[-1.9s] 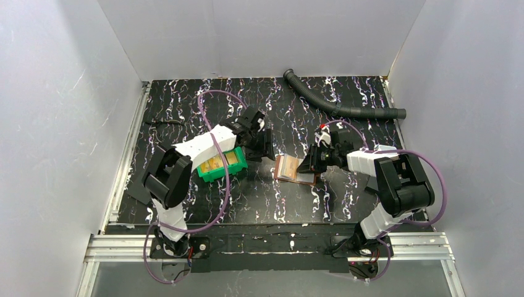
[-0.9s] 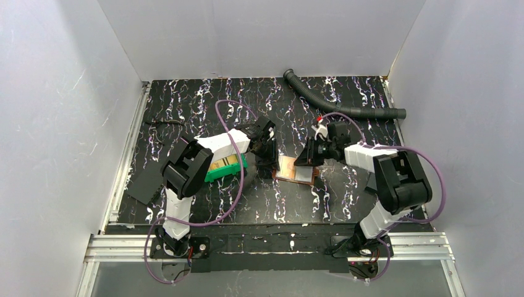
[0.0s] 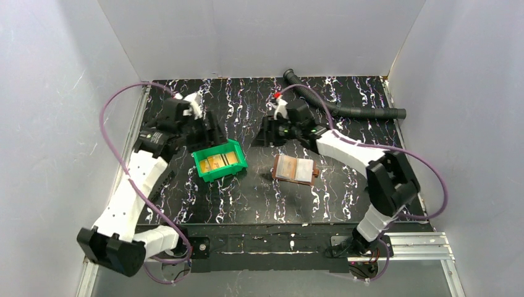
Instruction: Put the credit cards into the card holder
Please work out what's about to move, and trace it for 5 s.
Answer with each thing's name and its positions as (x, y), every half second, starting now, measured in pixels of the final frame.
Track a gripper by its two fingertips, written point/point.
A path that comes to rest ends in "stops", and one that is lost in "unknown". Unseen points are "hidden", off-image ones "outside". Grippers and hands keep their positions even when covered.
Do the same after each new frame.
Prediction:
robot's left gripper: (211, 145)/(227, 140) (189, 168)/(204, 160) (189, 168)/(206, 158) (186, 178)/(204, 168) (190, 156)/(209, 147) (190, 158)/(210, 150) (190, 159)/(210, 150) (190, 160)/(210, 151) (191, 160)/(211, 152) (190, 160)/(210, 152) (186, 163)/(207, 154)
robot's right gripper: (251, 144)/(260, 144) (219, 158)/(226, 156) (216, 165)/(228, 162) (214, 154)/(230, 149) (213, 160)/(226, 156) (212, 157)/(226, 152) (213, 162)/(227, 156) (216, 161)/(225, 158) (216, 161)/(228, 156) (211, 162)/(224, 156) (210, 165)/(225, 159)

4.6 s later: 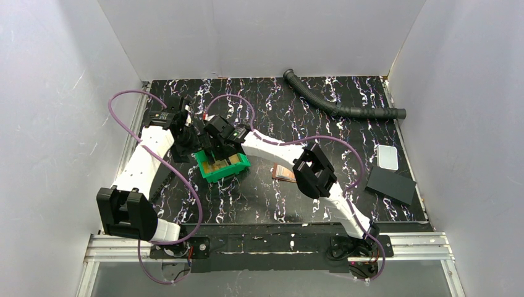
orange credit card: (232, 160) (232, 160) (232, 160) (230, 158) (226, 152) (223, 150) (221, 148) (224, 141) (247, 136) (282, 139) (289, 138)
robot's left gripper: (190, 161)/(210, 152) (185, 163)/(206, 154) (184, 164)/(205, 155) (186, 163)/(207, 154) (201, 152)/(220, 143) (207, 153)/(219, 145) (212, 148)/(218, 144) (219, 143)/(220, 142) (248, 138)/(248, 137) (283, 139)/(283, 139) (289, 137)/(290, 136)
robot's right gripper: (209, 163)/(223, 157) (210, 165)/(225, 158) (212, 164)/(222, 159) (213, 157)/(224, 153) (218, 142)/(228, 141) (215, 136)/(224, 139) (215, 135)/(223, 139) (217, 135)/(226, 138) (281, 132)/(288, 134) (294, 142)/(295, 144) (303, 139)/(303, 142)

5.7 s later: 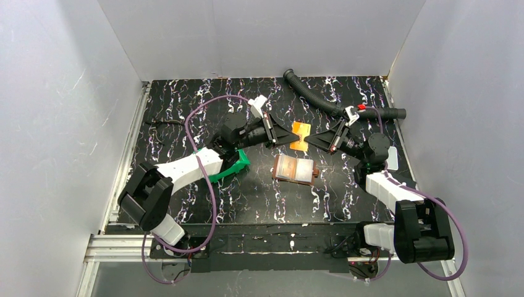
brown card holder: (295, 170) (295, 170) (295, 170) (295, 170) (295, 170) (295, 170) (295, 169) (295, 167) (298, 165) (306, 166) (310, 166)
orange credit card: (300, 136) (309, 157) (304, 172) (302, 171) (302, 173) (300, 171) (298, 168) (298, 165) (301, 163) (308, 164) (311, 165)
robot's left gripper: (299, 137)/(299, 137) (279, 160)/(290, 155) (269, 168)/(279, 167) (269, 168)/(278, 168) (269, 168)/(278, 168) (269, 168)/(278, 168) (270, 169)/(279, 168) (271, 169)/(279, 168) (268, 171)/(276, 170) (270, 170)/(279, 169) (281, 167)/(287, 166)
robot's right gripper: (305, 137)/(305, 137) (312, 156)/(312, 156) (306, 171)/(306, 171) (305, 169)/(305, 169) (305, 172)/(305, 172) (303, 171)/(303, 171) (301, 166)/(301, 166) (298, 167)/(298, 167) (299, 159)/(302, 162) (306, 161)/(313, 163) (307, 162)/(318, 162)

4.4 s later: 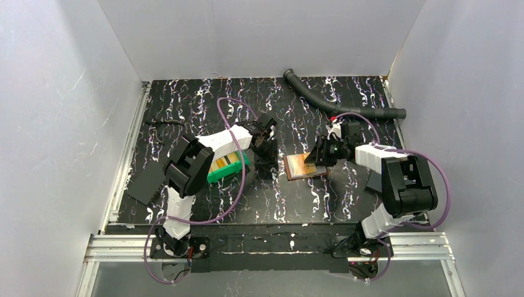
robot's left gripper: (269, 170)/(278, 169) (279, 167)/(287, 166) (287, 168)/(291, 167) (288, 168)/(291, 167) (288, 168)/(291, 167) (288, 168)/(291, 167) (288, 168)/(291, 167) (288, 168)/(291, 167) (288, 168)/(291, 167) (288, 168)/(291, 167) (276, 168)/(284, 168)

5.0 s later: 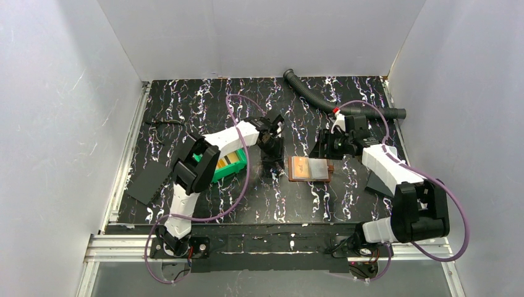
robot's left gripper: (277, 168)/(284, 168) (231, 150)/(247, 147) (191, 156)/(211, 149) (185, 164)/(204, 158) (189, 175)/(206, 168) (187, 176)/(204, 170) (185, 174)/(197, 170) (188, 174)/(200, 169) (189, 174)/(200, 170) (189, 174)/(200, 170) (194, 172)/(198, 170)
robot's right gripper: (309, 156)/(319, 156) (261, 142)/(271, 140) (219, 143)/(231, 140) (215, 149)/(226, 146) (218, 152)/(227, 149) (218, 154)/(226, 152) (210, 163)/(217, 161) (209, 164)/(216, 163) (207, 164)/(211, 163) (206, 167)/(208, 167) (205, 168)/(207, 168)

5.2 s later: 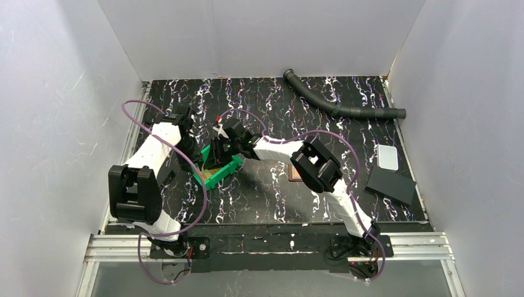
orange credit card: (208, 171) (207, 171) (207, 171) (207, 171) (207, 171) (208, 171) (207, 171) (212, 155) (216, 151) (216, 148) (213, 142)
robot's left gripper: (192, 173)/(199, 170) (189, 175)/(195, 173) (190, 177)/(195, 174) (190, 177)/(196, 174) (192, 177)/(197, 175) (192, 177)/(197, 175) (193, 177)/(197, 175) (188, 167)/(200, 162) (199, 165)/(214, 156) (197, 146)/(206, 132) (205, 142)/(209, 135)
robot's right gripper: (204, 168)/(207, 168) (203, 168)/(206, 168) (204, 168)/(208, 168) (206, 168)/(211, 169) (203, 170)/(207, 170) (198, 169)/(200, 170) (204, 171)/(204, 171) (213, 151)/(213, 151) (218, 149)/(218, 149) (221, 141)/(221, 141) (217, 136)/(217, 136)

